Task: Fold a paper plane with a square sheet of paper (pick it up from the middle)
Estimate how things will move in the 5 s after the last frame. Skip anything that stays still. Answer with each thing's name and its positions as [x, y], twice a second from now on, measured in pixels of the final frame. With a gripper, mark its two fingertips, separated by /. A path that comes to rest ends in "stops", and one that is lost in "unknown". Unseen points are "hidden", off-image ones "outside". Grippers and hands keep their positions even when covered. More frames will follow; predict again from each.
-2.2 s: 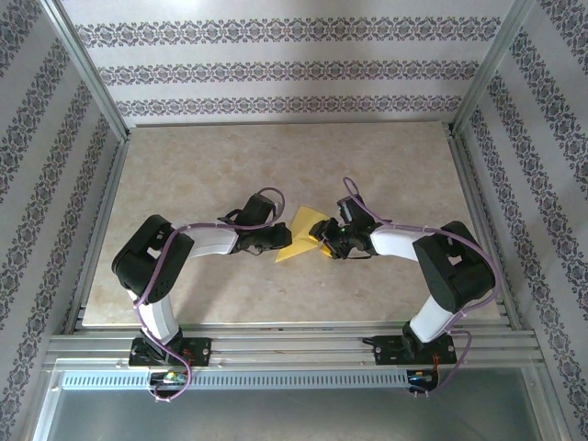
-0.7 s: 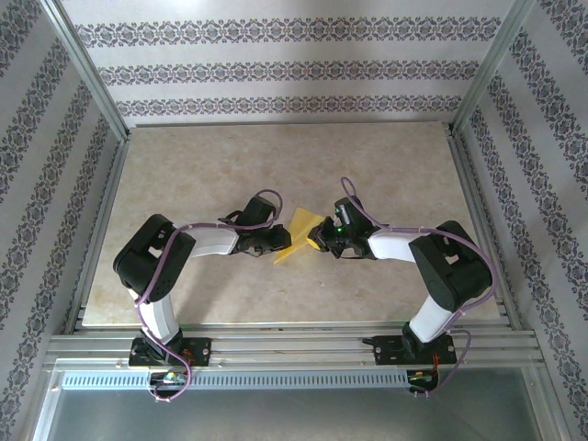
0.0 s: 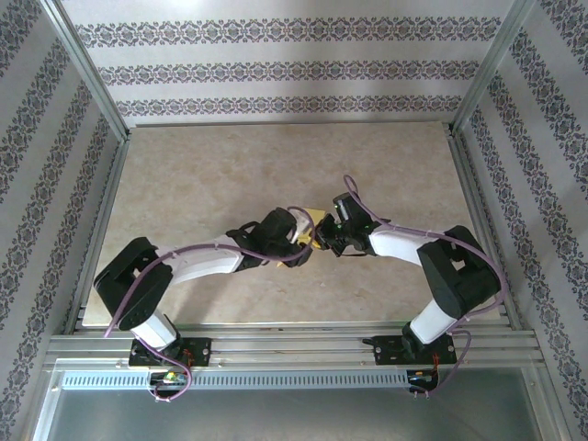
robot's left gripper: [293, 240]/[307, 250] [296, 242]/[306, 253] [288, 250]/[298, 260] [294, 247]/[302, 254] [297, 249]/[300, 252] [292, 252]/[293, 253] [296, 251]/[297, 251] stops
robot's right gripper: [310, 238]/[310, 239] [311, 238]/[312, 239] [312, 238]/[312, 238] [310, 238]/[311, 239] [310, 230]/[316, 241] [323, 215]/[334, 230] [318, 216]/[330, 226] [308, 226]/[320, 233] [306, 236]/[319, 240] stops

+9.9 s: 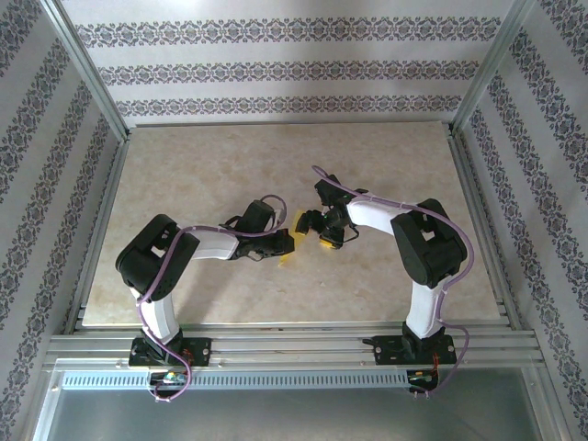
robot's right gripper: [303, 236]/[325, 246] [306, 238]/[326, 247] [305, 238]/[326, 247] [305, 237]/[326, 247] [302, 236]/[326, 247] [302, 237]/[327, 247] [301, 237]/[327, 247] [301, 237]/[326, 247] [299, 231]/[323, 241] [313, 226]/[329, 232] [294, 231]/[300, 232]

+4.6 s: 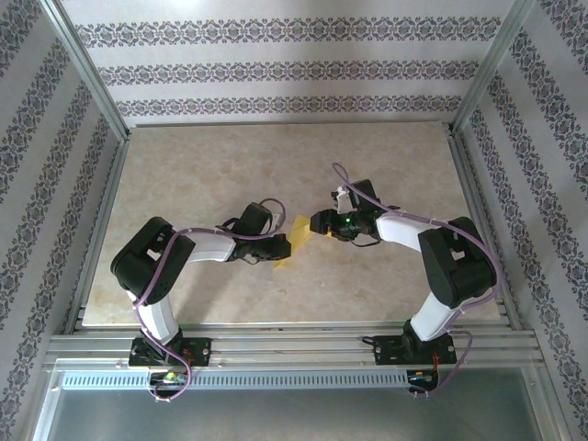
robot's left gripper: [290, 253]/[291, 253] [291, 252]/[291, 252] [291, 252]/[291, 252] [290, 252]/[292, 251] [286, 255]/[291, 254] [281, 260]/[285, 258] [275, 255]/[281, 254] [282, 255]/[287, 254] [280, 259]/[284, 258] stops
robot's right gripper: [310, 228]/[322, 232] [293, 234]/[298, 235] [292, 239]/[297, 241] stops

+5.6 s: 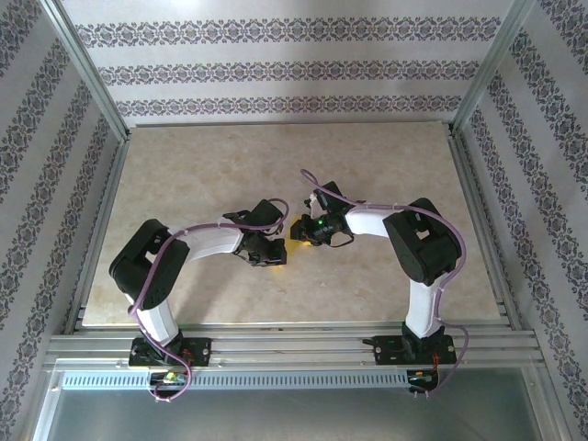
robot's left gripper: [280, 264]/[283, 263] [279, 263]/[284, 263] [278, 266]/[281, 265] [277, 267]/[280, 266] [275, 268]/[278, 268] [266, 267]/[276, 266] [283, 258]/[286, 258] [284, 262]/[286, 262] [282, 265]/[284, 265] [270, 276]/[271, 276] [280, 253]/[281, 253]

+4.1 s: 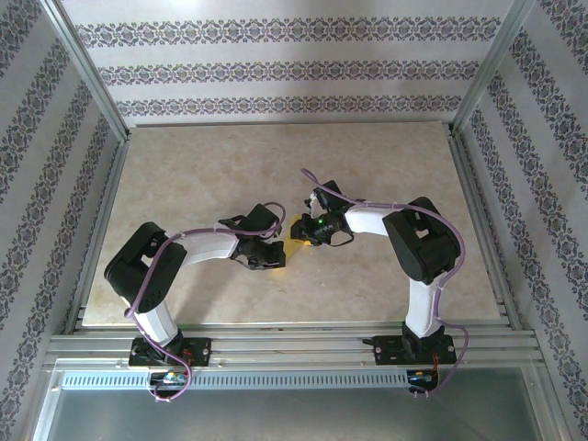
robot's left gripper: [281, 266]/[282, 266] [266, 279]/[268, 279] [282, 253]/[283, 252] stops
robot's right gripper: [293, 238]/[299, 241] [292, 238]/[299, 241] [292, 238]/[299, 241] [292, 238]/[299, 241] [294, 233]/[300, 235] [290, 235]/[294, 235] [295, 234]/[298, 234] [302, 220]/[305, 221] [292, 238]/[295, 238] [298, 238]/[299, 238] [325, 211]/[326, 212]

